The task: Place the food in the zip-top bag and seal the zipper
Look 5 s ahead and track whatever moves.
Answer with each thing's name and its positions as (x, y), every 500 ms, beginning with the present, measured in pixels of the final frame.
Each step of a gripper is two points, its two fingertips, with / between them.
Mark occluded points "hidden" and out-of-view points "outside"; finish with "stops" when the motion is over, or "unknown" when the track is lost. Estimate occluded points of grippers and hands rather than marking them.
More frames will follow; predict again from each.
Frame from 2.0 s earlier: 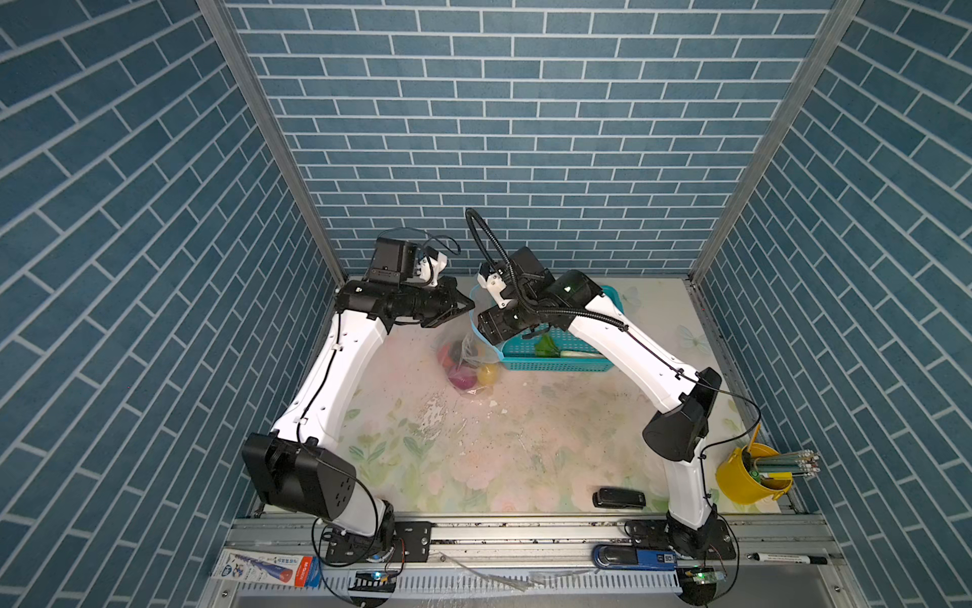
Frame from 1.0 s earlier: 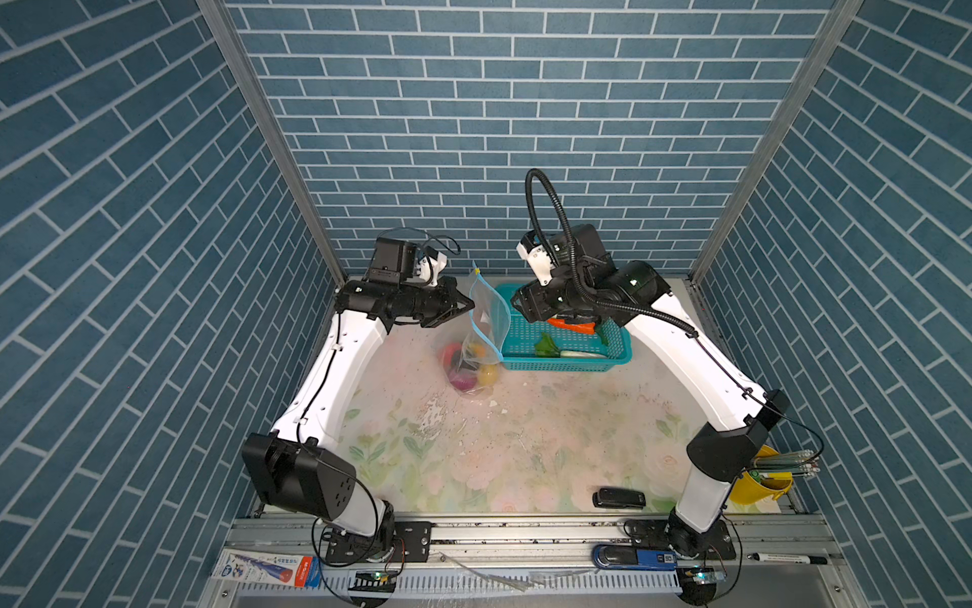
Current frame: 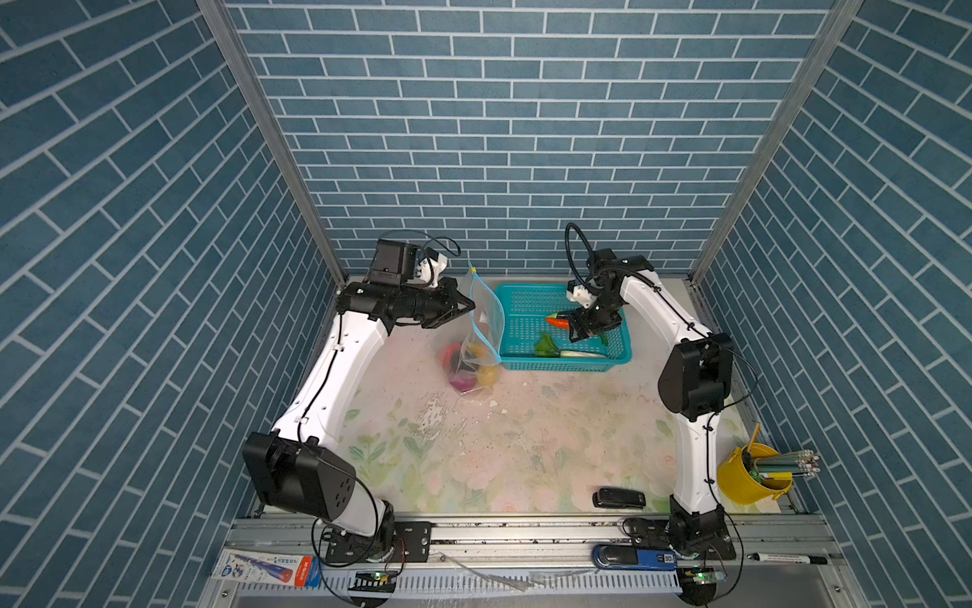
white radish with green leaves: (566, 350) (566, 350) (570, 350) (568, 347) (565, 344) (563, 341) (563, 336) (563, 331) (561, 315) (557, 298) (545, 285)
robot's right gripper: (572, 340)/(593, 333) (573, 353)/(592, 345) (572, 360)/(592, 351) (571, 362)/(590, 353) (565, 363)/(583, 353) (562, 356)/(577, 347) (564, 353)/(575, 346) (560, 342)/(570, 337) (553, 312)/(566, 311) (551, 301)/(562, 302) (538, 279)/(549, 278)

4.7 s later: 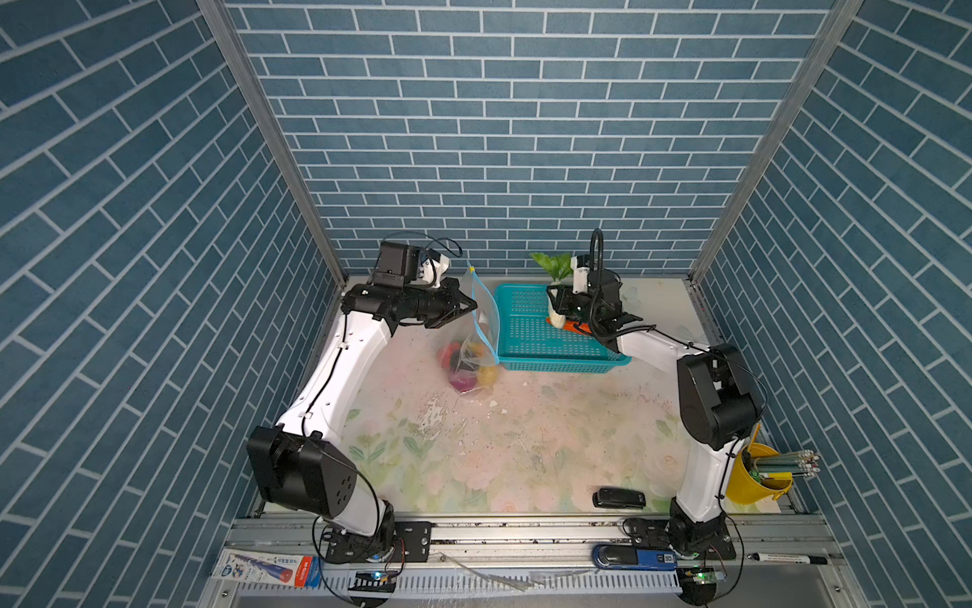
white radish with green leaves: (556, 290) (537, 282) (519, 273) (501, 269) (494, 276) (497, 287) (496, 293) (494, 300) (491, 317) (488, 336) (487, 337)
robot's right gripper: (547, 289)/(559, 289) (526, 276)/(537, 272) (504, 275)/(514, 268) (486, 275)/(497, 266) (480, 286)/(490, 277) (488, 300)/(498, 292) (485, 304)/(494, 295) (483, 310)/(493, 302) (482, 314)/(493, 306) stops

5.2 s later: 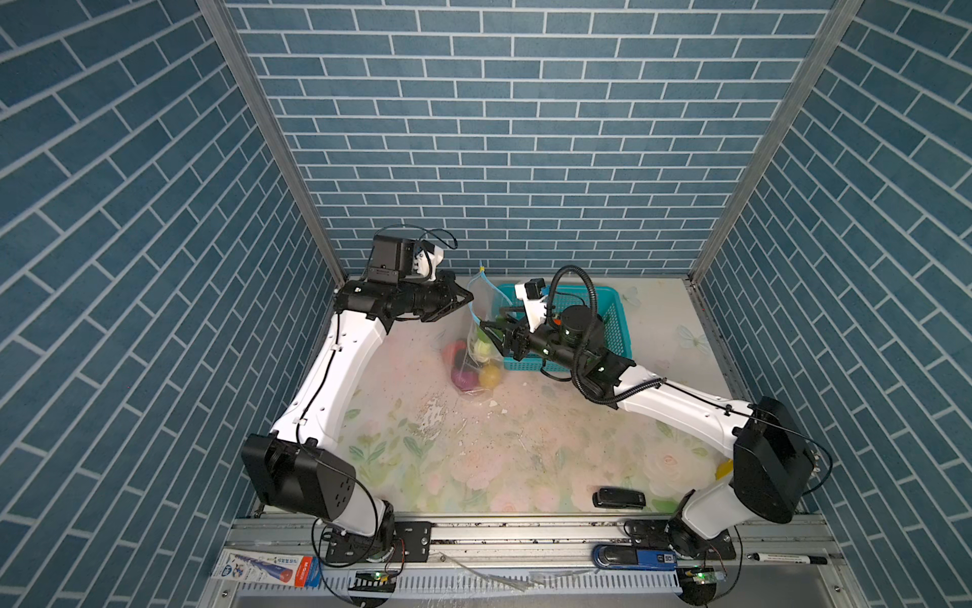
robot's right gripper: (481, 324)/(498, 311) (491, 319)/(521, 294) (515, 310)/(539, 305) (506, 308)/(516, 308) (504, 308)/(505, 308) (498, 300)/(499, 300) (497, 301)/(497, 301) (506, 290)/(518, 288) (550, 287)/(565, 287) (579, 299)/(593, 302) (595, 306)/(609, 315)

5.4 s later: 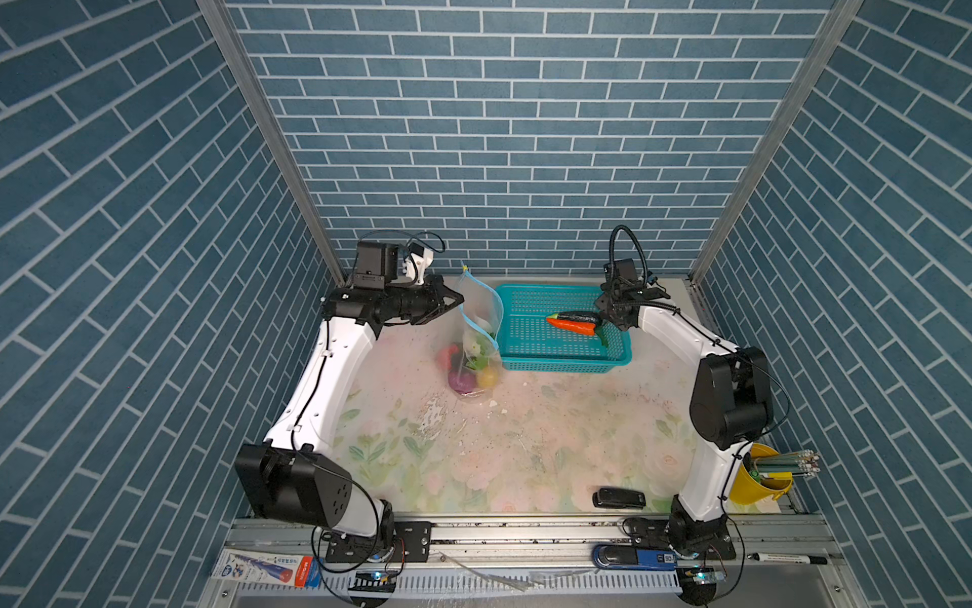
robot's right gripper: (606, 302)/(620, 316) (600, 296)/(612, 313) (580, 308)/(591, 324) (575, 316)/(585, 331) (572, 321)/(583, 335) (569, 322)/(579, 335) (561, 325)/(568, 333) (558, 325)/(574, 337) (568, 324)/(586, 337) stops

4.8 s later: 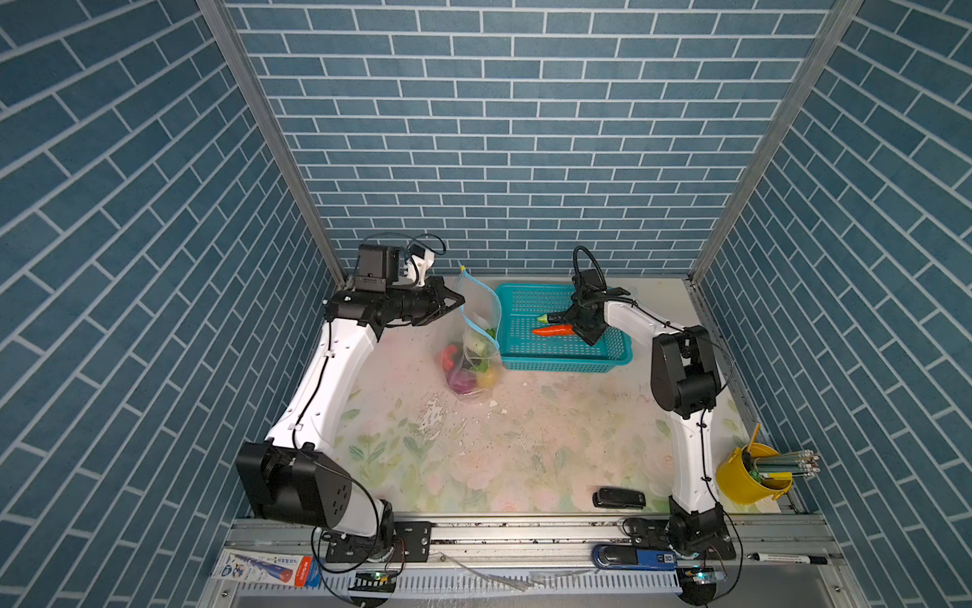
orange carrot: (562, 331) (562, 331) (558, 335) (556, 335) (558, 327) (559, 323) (559, 298) (531, 272) (505, 266) (490, 268) (478, 288)
robot's right gripper: (566, 324)/(583, 338) (563, 320)/(580, 336) (562, 324)/(574, 334) (562, 319)/(572, 328) (564, 308)/(574, 315) (562, 306)/(572, 312) (567, 276)/(578, 280) (531, 255)/(544, 254) (496, 252)/(510, 247) (485, 257)/(499, 251) (473, 276)/(485, 269)

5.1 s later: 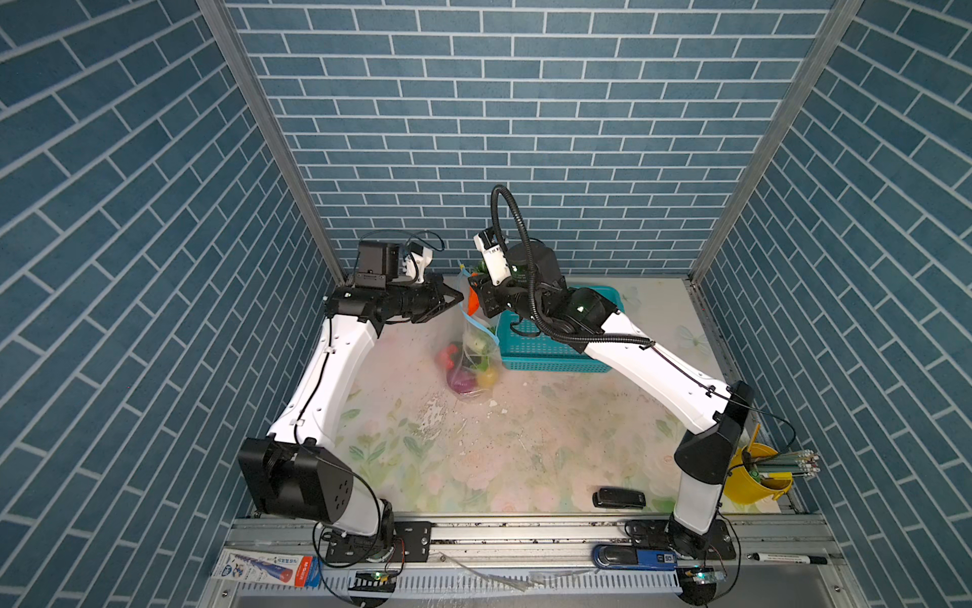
orange carrot: (475, 293) (472, 301) (471, 318) (469, 335) (468, 348) stops
robot's right gripper: (470, 280)/(482, 274) (467, 291)/(479, 285) (465, 300)/(478, 293) (461, 305)/(478, 297) (459, 306)/(485, 293) (481, 300)/(515, 274) (527, 308)/(555, 287) (545, 330)/(568, 313) (550, 324)/(571, 307) (554, 328)/(574, 310) (556, 337)/(571, 324)

